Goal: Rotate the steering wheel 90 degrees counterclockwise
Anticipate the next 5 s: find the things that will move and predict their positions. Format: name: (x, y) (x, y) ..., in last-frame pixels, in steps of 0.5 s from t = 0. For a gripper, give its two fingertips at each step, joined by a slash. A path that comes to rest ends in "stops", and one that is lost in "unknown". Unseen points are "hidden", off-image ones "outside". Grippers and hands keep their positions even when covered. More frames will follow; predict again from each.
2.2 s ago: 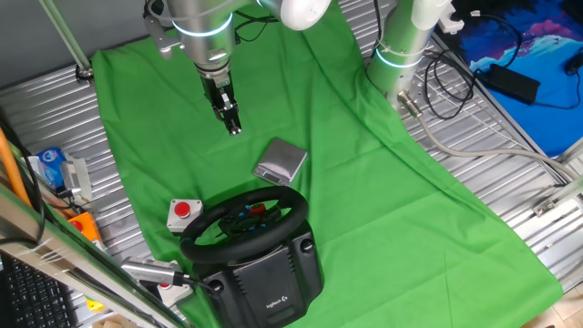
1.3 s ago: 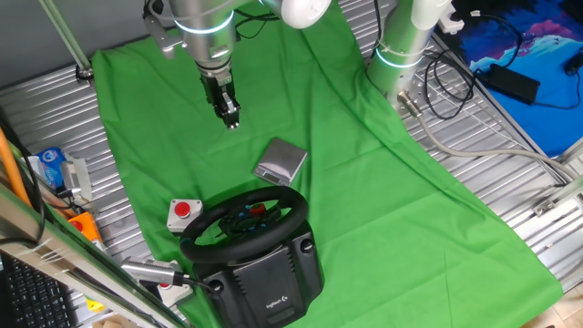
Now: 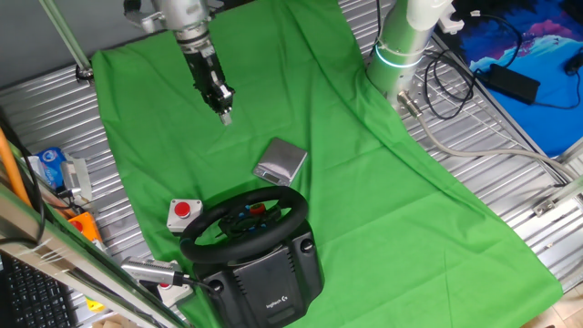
gripper: (226, 122)/(226, 122) (227, 122)/(227, 122) (227, 122)/(227, 122) (227, 122)/(227, 122) (227, 130)/(227, 130) (234, 165)/(234, 165) (248, 191)/(248, 191) (252, 194)/(252, 194) (252, 193)/(252, 193) (252, 193)/(252, 193) (257, 193)/(257, 193)

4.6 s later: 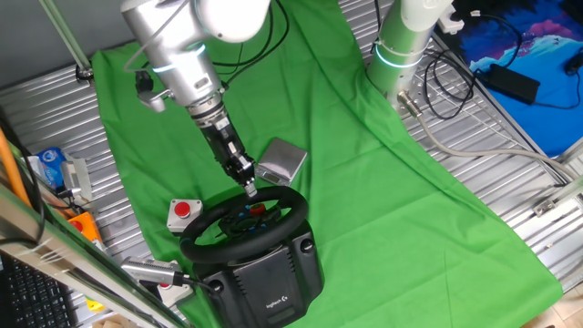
gripper: (252, 193)/(252, 193) (263, 192)/(263, 192) (276, 194)/(276, 194) (281, 204)/(281, 204) (283, 205)/(283, 205) (284, 207)/(284, 207) (285, 209)/(285, 209) (283, 209)/(283, 209) (278, 208)/(278, 208) stops

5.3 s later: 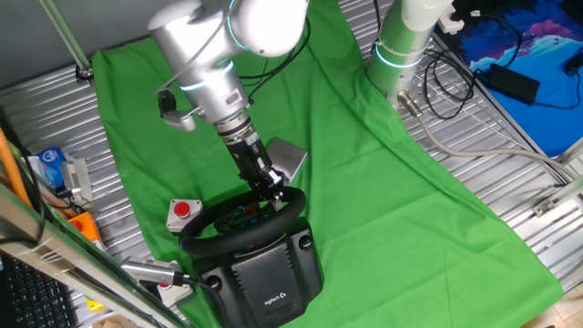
gripper: (279, 207)/(279, 207) (279, 207)/(279, 207) (279, 207)/(279, 207) (279, 206)/(279, 206) (275, 201)/(275, 201) (264, 199)/(264, 199) (246, 210)/(246, 210) (253, 223)/(253, 223) (254, 232)/(254, 232) (255, 237)/(255, 237) (258, 240)/(258, 240)

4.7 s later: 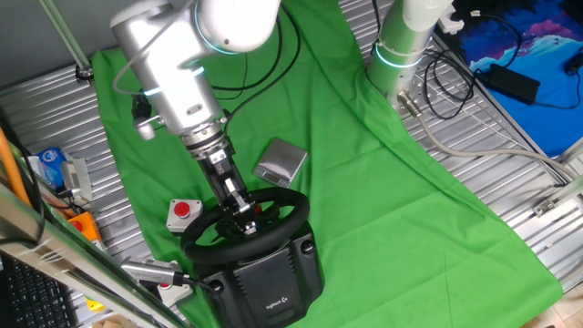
gripper: (256, 239)/(256, 239) (260, 239)/(260, 239) (261, 235)/(261, 235) (263, 227)/(263, 227) (266, 227)/(266, 227) (267, 227)/(267, 227) (270, 224)/(270, 224) (273, 222)/(273, 222) (278, 217)/(278, 217) (278, 216)/(278, 216) (281, 214)/(281, 214)

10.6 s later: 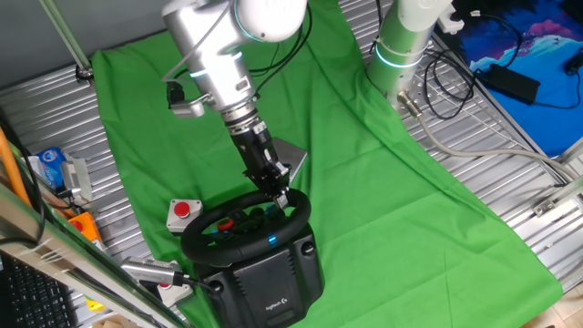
gripper: (283, 207)/(283, 207) (286, 202)/(286, 202) (279, 201)/(279, 201) (267, 199)/(267, 199) (252, 191)/(252, 191) (248, 185)/(248, 185) (245, 180)/(245, 180) (245, 179)/(245, 179) (246, 179)/(246, 179) (246, 180)/(246, 180) (235, 163)/(235, 163)

